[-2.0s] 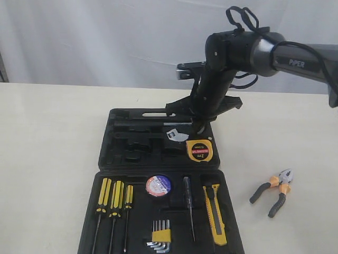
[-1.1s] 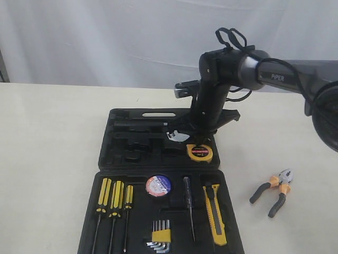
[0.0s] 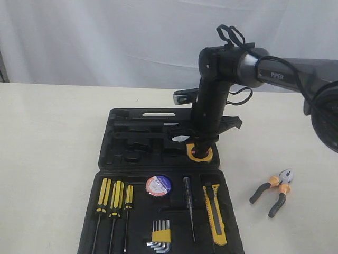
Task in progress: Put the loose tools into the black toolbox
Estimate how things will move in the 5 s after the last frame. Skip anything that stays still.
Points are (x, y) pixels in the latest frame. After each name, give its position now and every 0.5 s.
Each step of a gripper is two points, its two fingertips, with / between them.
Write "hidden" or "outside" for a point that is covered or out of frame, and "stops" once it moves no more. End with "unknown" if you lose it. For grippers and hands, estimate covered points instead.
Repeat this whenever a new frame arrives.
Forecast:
black robot gripper: (199, 156)/(202, 156) (210, 122)/(213, 122) (269, 126)/(273, 126) (296, 177)/(301, 177) (290, 164)/(294, 165) (291, 172)/(295, 172) (290, 199)/(294, 200) (287, 206)/(291, 207) (293, 189)/(297, 190) (299, 172)/(303, 173) (297, 159)/(302, 163)

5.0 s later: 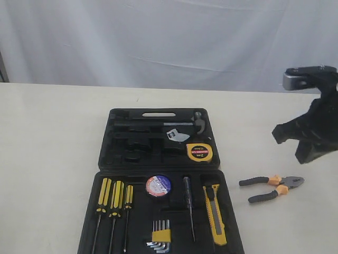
orange-and-black pliers: (272, 187) (272, 187) (272, 187) (272, 187) (272, 187) (272, 187) (272, 187) (272, 187) (270, 186) (266, 181) (232, 168)
black robot gripper: (297, 159)/(302, 163) (278, 167)/(297, 172) (304, 171)/(325, 173) (307, 171)/(333, 175) (311, 172)/(337, 176) (306, 176)/(335, 182) (302, 179)/(332, 182) (300, 186)/(329, 187) (292, 194)/(321, 193) (286, 192)/(316, 192) (253, 177)/(278, 179)

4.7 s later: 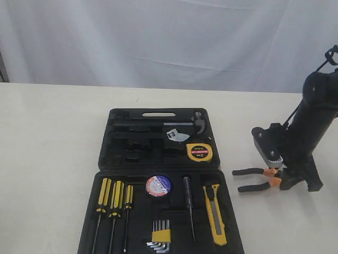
orange-and-black pliers: (265, 179) (210, 161) (155, 144) (134, 140) (135, 146) (141, 153) (146, 155) stops
black robot gripper: (284, 188)/(315, 190) (232, 169)/(253, 171) (179, 150)/(191, 152) (156, 147)/(163, 146) (151, 153)/(157, 150) (155, 160)/(161, 156) (157, 162)/(162, 156) (170, 145)/(175, 142) (190, 118)/(197, 120) (225, 205)/(239, 211) (181, 206)/(196, 215)

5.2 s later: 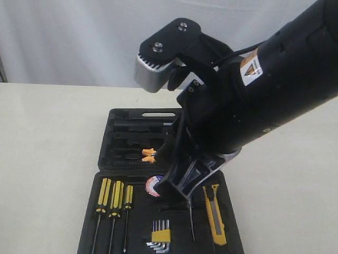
orange-and-black pliers: (148, 156) (148, 156) (148, 156) (148, 156) (148, 156) (148, 156) (148, 156) (148, 156) (150, 157) (153, 163) (161, 187)
yellow tape measure: hidden hidden (200, 152) (200, 152) (200, 152) (200, 152) (200, 152) (200, 153) (202, 154) (206, 160) (218, 186)
black toolbox: (161, 184) (161, 184) (161, 184) (161, 184) (161, 184) (161, 184) (161, 184) (161, 185) (163, 185) (165, 188) (169, 198)
black robot gripper: (156, 188)/(171, 200) (140, 209)/(157, 223) outside outside outside outside outside outside outside outside outside

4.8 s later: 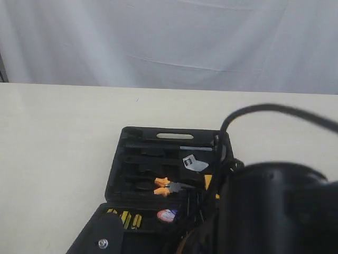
black toolbox: (168, 198) (171, 198) (174, 197) (167, 191) (164, 191) (161, 194) stops
black robot gripper: outside outside (182, 181)/(189, 184) (175, 171)/(182, 174) (174, 165)/(180, 167) (175, 157)/(183, 160) (175, 155)/(182, 158) (174, 152)/(182, 156) (178, 129)/(188, 135) (189, 92)/(202, 104) (196, 114)/(219, 150)

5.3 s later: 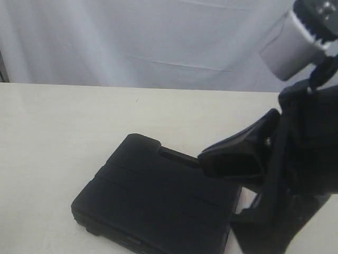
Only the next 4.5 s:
black robot gripper: (201, 159)/(232, 221) (191, 119)/(218, 188) (283, 64)/(299, 113) (298, 94)/(303, 142) outside outside outside outside outside outside

